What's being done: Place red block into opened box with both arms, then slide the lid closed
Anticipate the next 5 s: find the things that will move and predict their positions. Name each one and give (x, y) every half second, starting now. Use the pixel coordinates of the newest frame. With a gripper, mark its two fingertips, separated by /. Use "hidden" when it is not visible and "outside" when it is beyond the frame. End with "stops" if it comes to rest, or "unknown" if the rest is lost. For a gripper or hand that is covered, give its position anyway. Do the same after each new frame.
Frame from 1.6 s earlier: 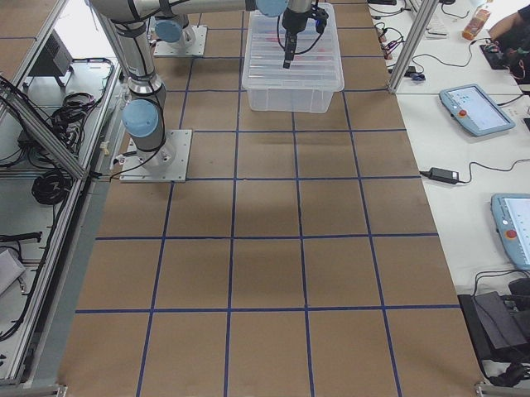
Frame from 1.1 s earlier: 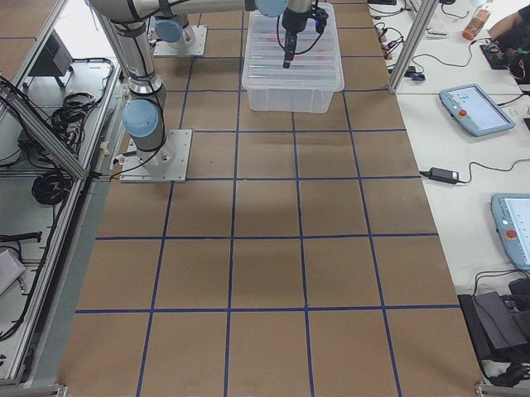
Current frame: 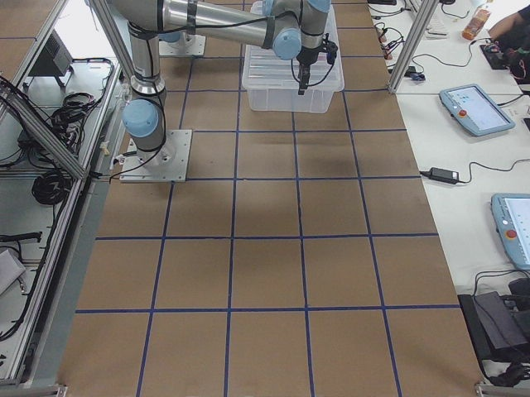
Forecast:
clear plastic box lid: (293, 45) (293, 53) (294, 61) (294, 69) (294, 75) stops
robot's left gripper: outside outside outside outside outside/(280, 2) (281, 3)/(280, 9) (283, 10)/(282, 17) (284, 13)/(284, 20) (283, 15)/(283, 22) (283, 14)/(283, 17) outside
robot's right gripper: (300, 79)/(300, 94) (298, 90)/(299, 104) (302, 108)/(303, 122) (304, 121)/(302, 136) (303, 127)/(301, 142) (302, 119)/(300, 135) (302, 80)/(300, 97) (290, 57)/(287, 72) (282, 57)/(279, 72) stops

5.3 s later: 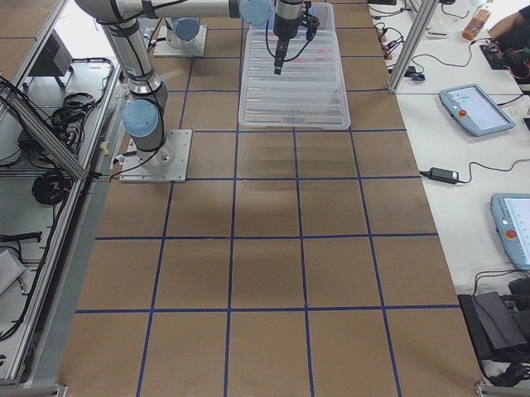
robot's left gripper: outside outside (293, 14)/(293, 18) (292, 22)/(293, 26) (291, 28)/(292, 32) (289, 30)/(290, 34) (291, 34)/(291, 38) (293, 26)/(294, 36) (295, 9)/(295, 19) outside outside
robot's right gripper: (281, 59)/(278, 74) (281, 59)/(277, 74) (281, 60)/(277, 75) (281, 60)/(277, 75) (281, 60)/(277, 75) (281, 60)/(277, 75) (281, 60)/(277, 75) (281, 61)/(278, 76) (286, 81)/(281, 97) (290, 117)/(285, 136) (285, 135)/(280, 155)

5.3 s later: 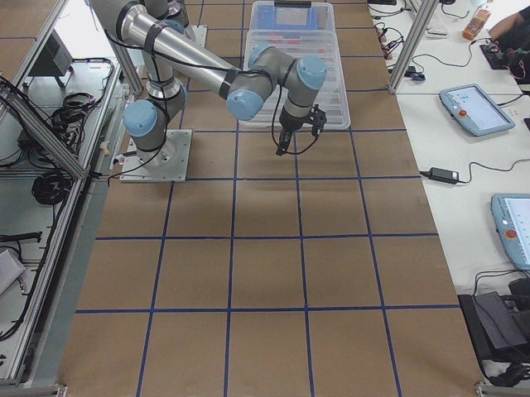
clear plastic box lid: (294, 76) (293, 67) (293, 58) (292, 49) (291, 45) stops
robot's right gripper: (285, 133)/(280, 153) (288, 122)/(286, 142) (287, 106)/(289, 124) (285, 95)/(289, 111) (286, 91)/(290, 107) (290, 75)/(294, 90) (290, 51)/(291, 67) stops

